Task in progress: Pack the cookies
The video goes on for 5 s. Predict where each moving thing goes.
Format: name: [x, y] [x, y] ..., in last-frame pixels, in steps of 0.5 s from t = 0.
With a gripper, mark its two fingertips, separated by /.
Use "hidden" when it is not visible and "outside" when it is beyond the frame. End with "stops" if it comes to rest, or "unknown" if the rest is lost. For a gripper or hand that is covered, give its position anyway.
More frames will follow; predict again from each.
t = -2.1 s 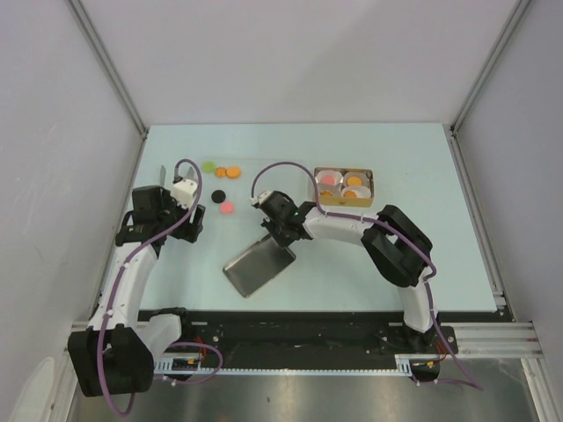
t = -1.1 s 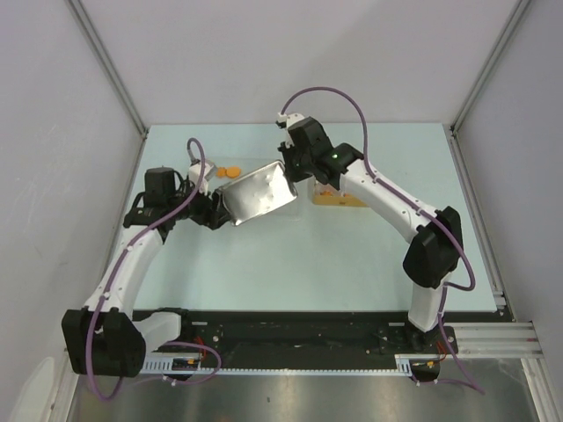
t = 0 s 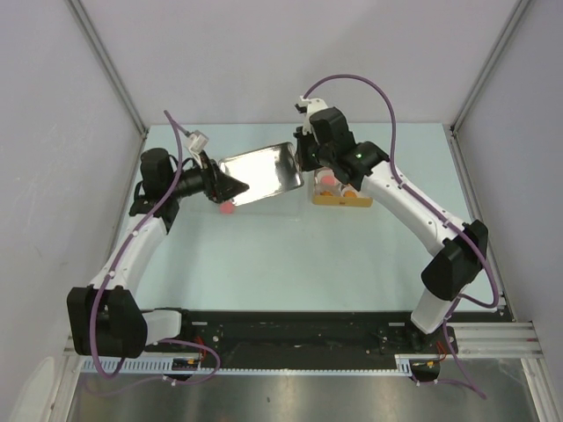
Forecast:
yellow bear-print tin lid with silver underside: [260, 174] [261, 177] [260, 170] [265, 153] [272, 150] [279, 164] [286, 178] [292, 185] [294, 186] [294, 187] [303, 182]
robot's left gripper: [241, 178]/[249, 185] [244, 177]/[246, 178] [243, 170]/[244, 171] [248, 147]/[251, 150] [256, 150]/[258, 154] [261, 153]/[262, 156] [275, 180]/[275, 183] [284, 195]/[284, 196] [284, 193]/[284, 194] [285, 196]/[285, 197] [283, 194]/[283, 204]
robot's right gripper: [296, 158]/[296, 158] [296, 161]/[296, 161] [288, 160]/[304, 155] [332, 130]/[349, 130] [341, 127]/[354, 131] [345, 130]/[352, 136] [351, 141]/[351, 147] [329, 153]/[329, 158] [318, 170]/[319, 173] [311, 181]/[311, 182] [316, 177]/[316, 178]

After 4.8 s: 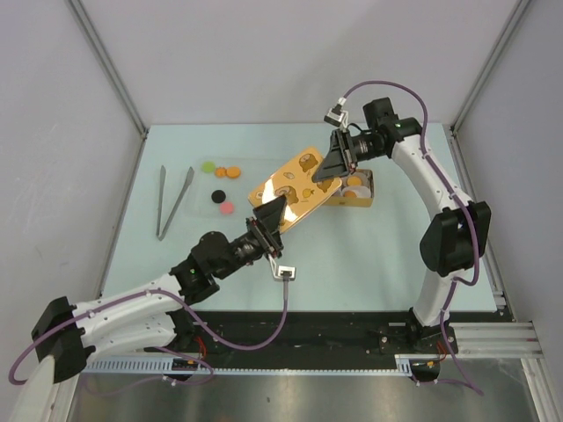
yellow bear-print tin lid with silver underside: [295, 189] [323, 166] [334, 162] [344, 161] [342, 162] [339, 163] [337, 167] [338, 169] [340, 171] [340, 174] [340, 176]
robot's left gripper: [286, 197]/[285, 205] [266, 177]/[268, 195] [228, 141]/[250, 164] [261, 166]/[283, 180] [288, 162]/[308, 170] [299, 159]/[318, 165] [300, 163]/[319, 169] [305, 169]/[323, 174] [307, 170]/[325, 174] [306, 173]/[325, 177] [306, 176]/[324, 180]
robot's right gripper: [313, 179]/[313, 180] [339, 158]/[339, 159] [351, 152]/[352, 153] [355, 158]/[357, 159] [351, 156]/[353, 158] [348, 160]/[349, 162] [348, 164]/[350, 165] [349, 165]/[351, 166] [353, 168]/[354, 169] [353, 172]/[354, 174] [353, 172]/[354, 174]

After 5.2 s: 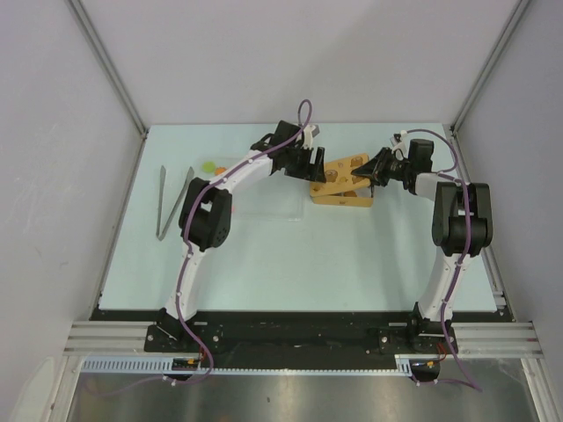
robot's right gripper: [353, 172]/[354, 174] [354, 173]/[355, 174] [354, 173]/[355, 175] [355, 174]/[356, 175] [357, 174]/[358, 176] [359, 177]/[362, 180] [360, 178]/[364, 183] [361, 177]/[366, 182] [363, 177]/[369, 182] [366, 177]/[374, 182] [369, 175]/[377, 180]

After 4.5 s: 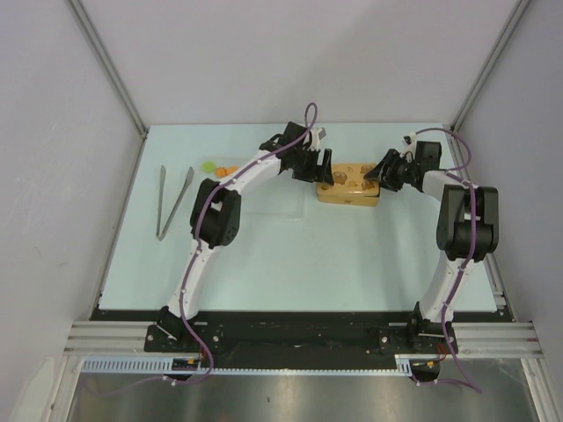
robot's right gripper: [366, 177]/[374, 182] [369, 175]/[377, 180] [369, 175]/[378, 180] [370, 175]/[379, 180] [370, 174]/[379, 180] [371, 173]/[380, 178] [374, 172]/[383, 178] [376, 172]/[385, 177] [372, 178]/[381, 183] stops

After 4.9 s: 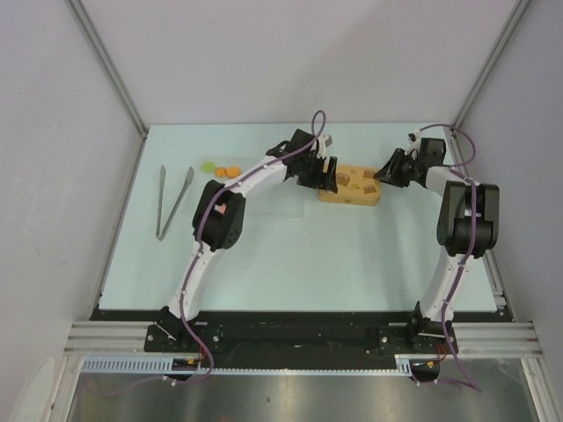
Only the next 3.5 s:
robot's left gripper: [318, 188]/[337, 191] [319, 190]/[330, 192] [315, 196]/[330, 198] [313, 195]/[329, 198] [310, 192]/[327, 195] [296, 174]/[315, 180] [220, 143]/[249, 147] [178, 128]/[212, 132]
robot's right gripper: [375, 177]/[380, 180] [375, 177]/[380, 180] [372, 178]/[378, 180] [368, 179]/[375, 182] [367, 177]/[377, 180] [379, 151]/[399, 154] [404, 135]/[437, 136] [413, 129]/[449, 129]

